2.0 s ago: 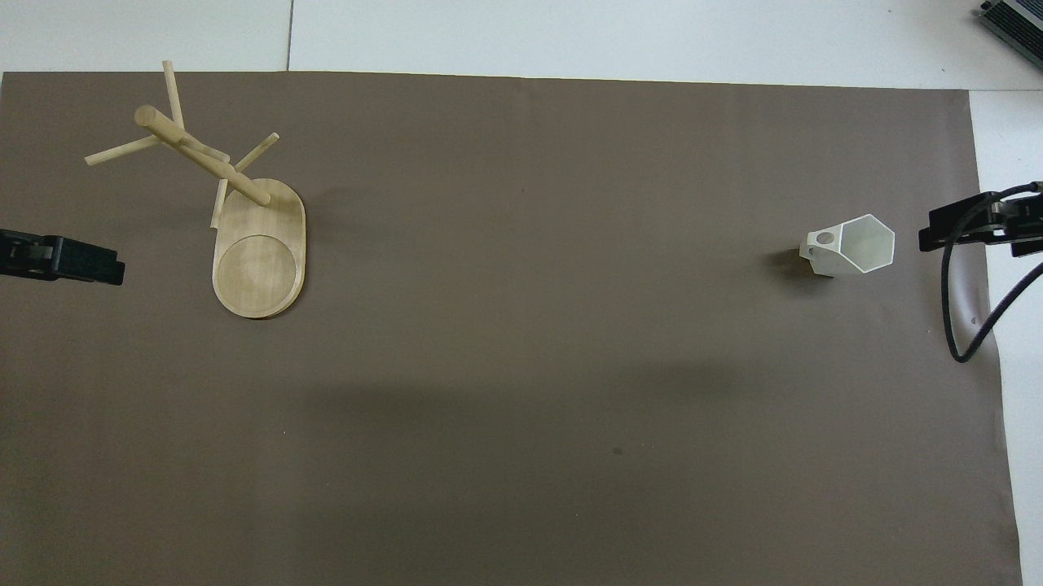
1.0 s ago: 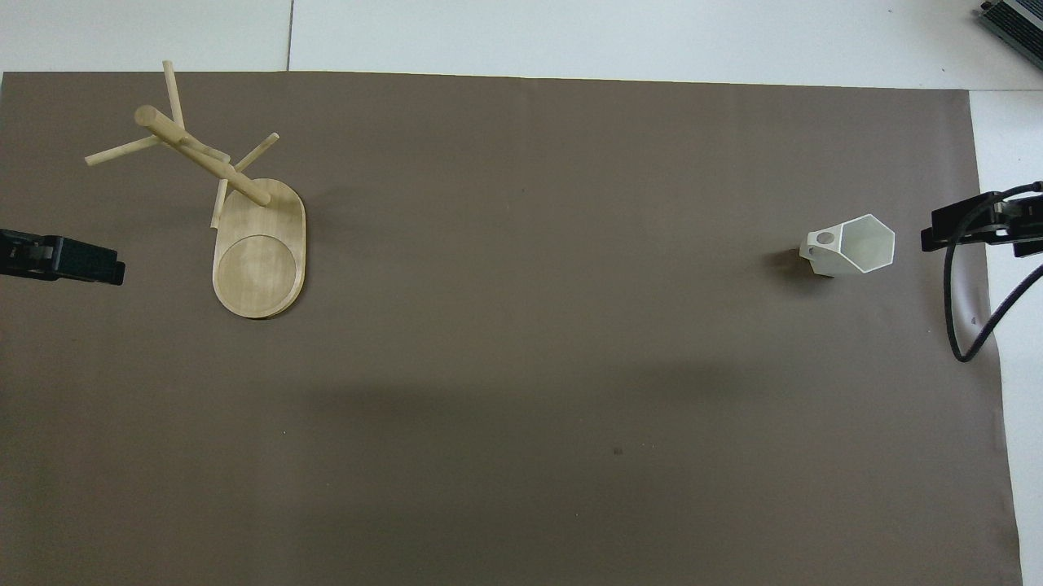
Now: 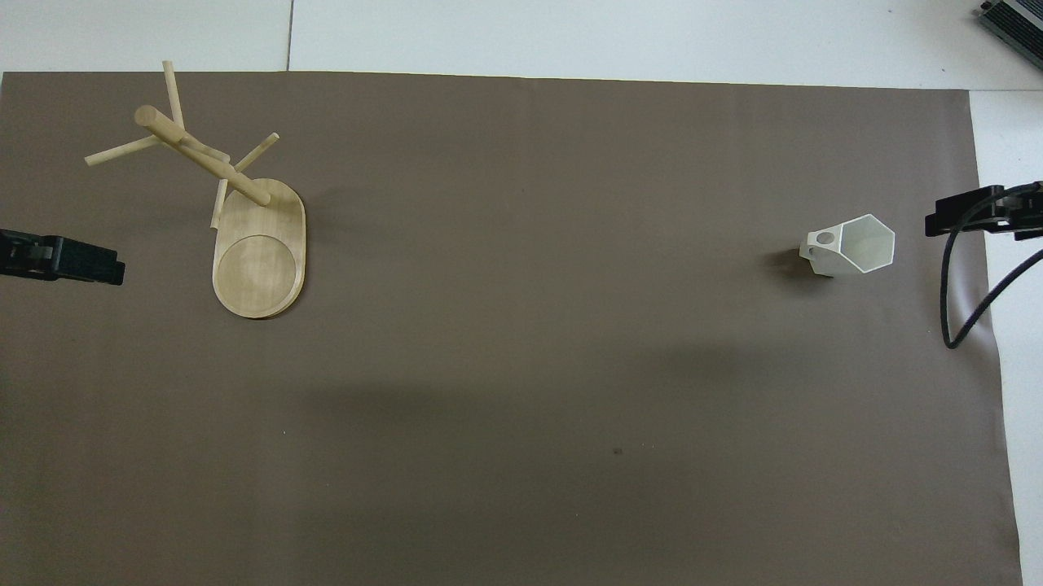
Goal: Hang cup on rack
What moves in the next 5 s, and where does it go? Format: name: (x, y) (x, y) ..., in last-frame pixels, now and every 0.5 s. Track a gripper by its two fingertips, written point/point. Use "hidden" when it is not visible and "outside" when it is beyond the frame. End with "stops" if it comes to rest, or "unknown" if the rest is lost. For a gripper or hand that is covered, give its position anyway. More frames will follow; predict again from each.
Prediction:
robot's right gripper: (1015, 229)/(931, 226) (958, 232)/(885, 240) (943, 220)/(878, 232) (925, 218)/(863, 230) (913, 228)/(853, 240) (922, 240)/(863, 247) (918, 249)/(858, 248) (907, 250)/(857, 248) (883, 250)/(867, 249) (876, 250)/(874, 250) (872, 259)/(869, 259)

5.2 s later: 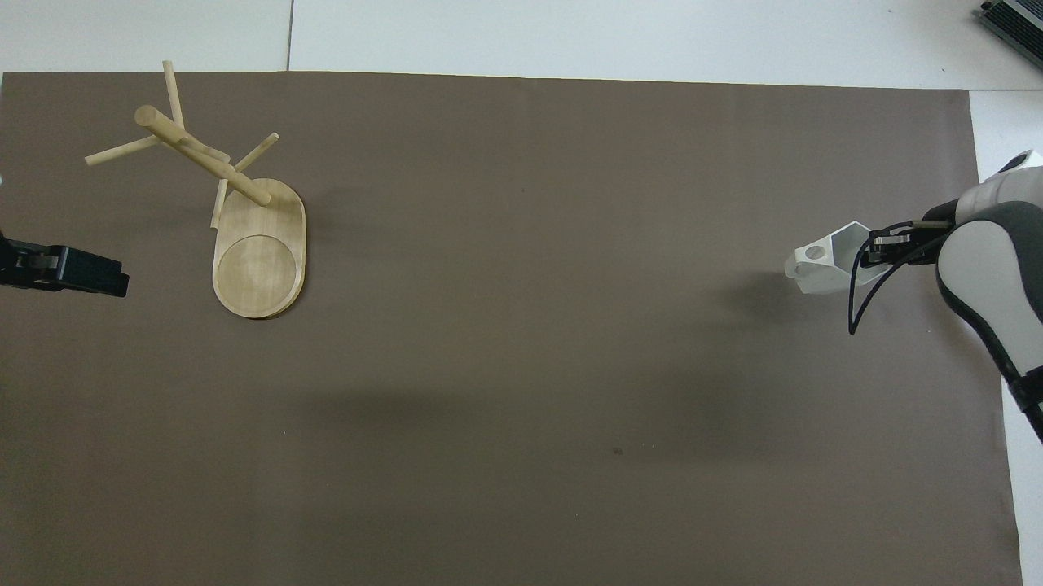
white hexagonal cup: (836, 260) (803, 255) (739, 254) (634, 267) (537, 272) (453, 287) (420, 288) stops
robot's left gripper: (120, 284)/(28, 277) (138, 340)/(42, 355) (224, 352)/(146, 419) (298, 313)/(273, 406) (326, 290)/(340, 379) (362, 287)/(386, 376) (366, 276)/(395, 363) (354, 266)/(382, 350) (366, 262)/(391, 347) (378, 257)/(401, 343) (389, 261)/(405, 328)
robot's right gripper: (866, 260)/(864, 260) (838, 254)/(836, 254) (778, 250)/(776, 250) (669, 272)/(667, 272) (571, 274)/(568, 273) (494, 292)/(492, 291) (458, 296)/(455, 295) stops

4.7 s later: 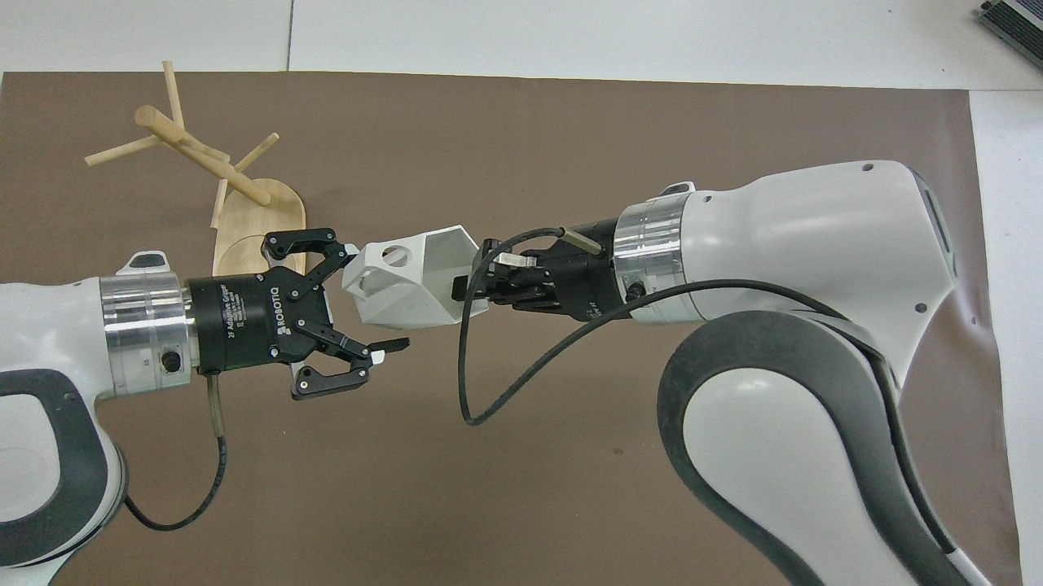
white hexagonal cup: (416, 280) (419, 282) (428, 290) (417, 292) (371, 296) (313, 271) (281, 236) (275, 203) (274, 185) (267, 181) (258, 175)
robot's left gripper: (384, 259)/(404, 338) (390, 260)/(405, 328) (401, 269)/(415, 337) (396, 277)/(409, 343) (337, 282)/(350, 342) (274, 268)/(298, 318) (245, 245)/(278, 287) (244, 217)/(282, 251) (244, 204)/(284, 234) (240, 201)/(280, 228) (232, 199)/(274, 223)
robot's right gripper: (460, 291)/(457, 290) (462, 291)/(459, 290) (484, 291)/(439, 279) (500, 292)/(435, 275) (554, 267)/(486, 259) (716, 210)/(647, 205) (835, 199)/(767, 193) (938, 203)/(861, 202) (979, 208)/(897, 205) (985, 218)/(902, 215) (982, 246)/(900, 242)

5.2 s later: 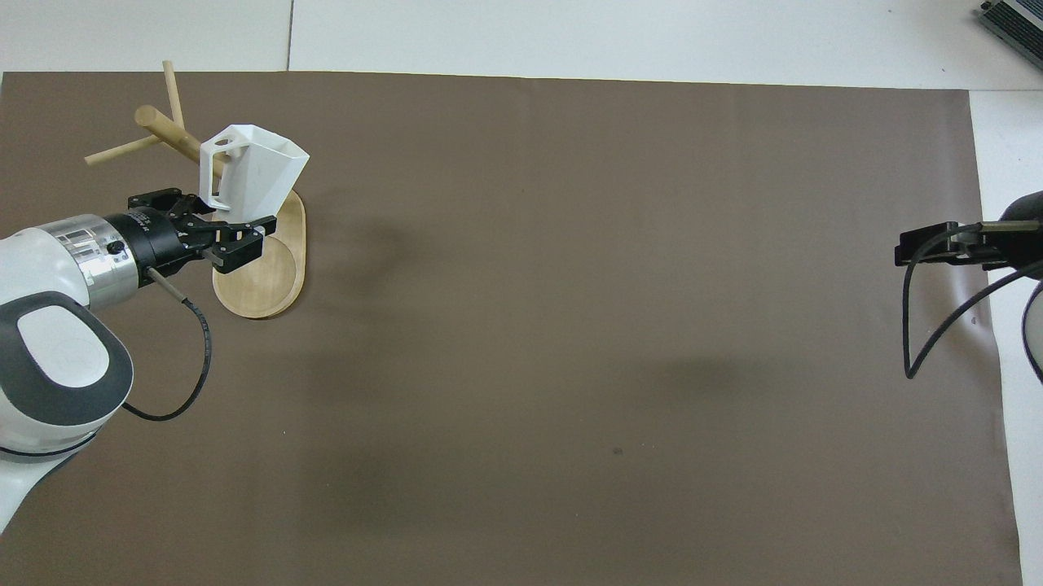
white hexagonal cup: (254, 173) (255, 173) (251, 171) (243, 169) (234, 164) stops
robot's left gripper: (230, 197)/(272, 220) (232, 199)/(274, 221) (227, 197)/(269, 217) (221, 196)/(269, 217) (209, 205)/(262, 235) (192, 223)/(239, 271) (144, 213)/(180, 284) (102, 190)/(106, 280) (101, 207)/(55, 284) (97, 224)/(22, 270) (97, 269)/(5, 290)
robot's right gripper: (984, 261)/(901, 257) (1007, 251)/(918, 249) stops

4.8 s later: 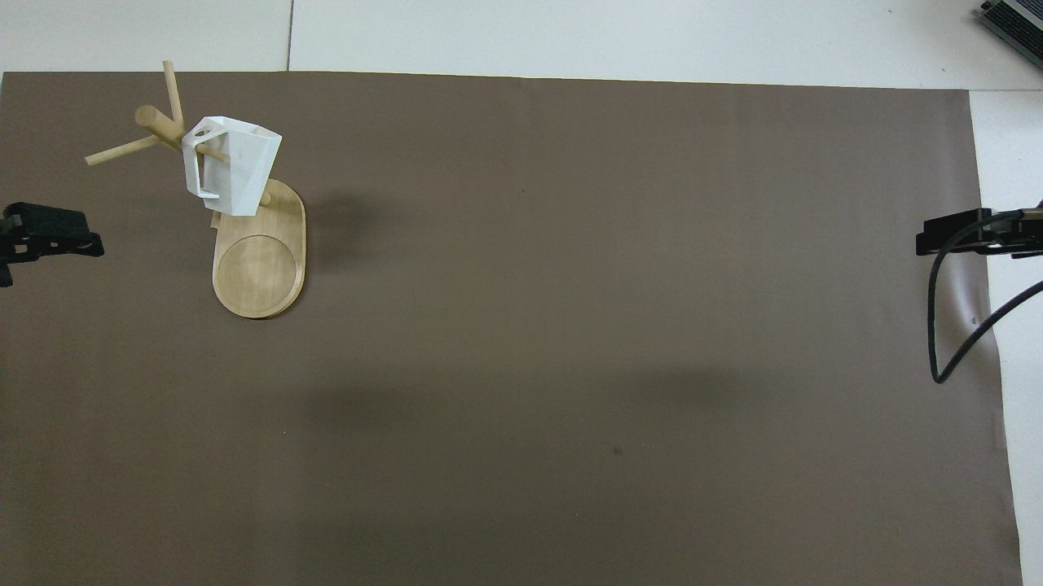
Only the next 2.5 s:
robot's left gripper: (95, 246)/(9, 275) (81, 299)/outside (102, 299)/(1, 303) (100, 302)/(0, 302) (99, 302)/(1, 302) (91, 304)/outside

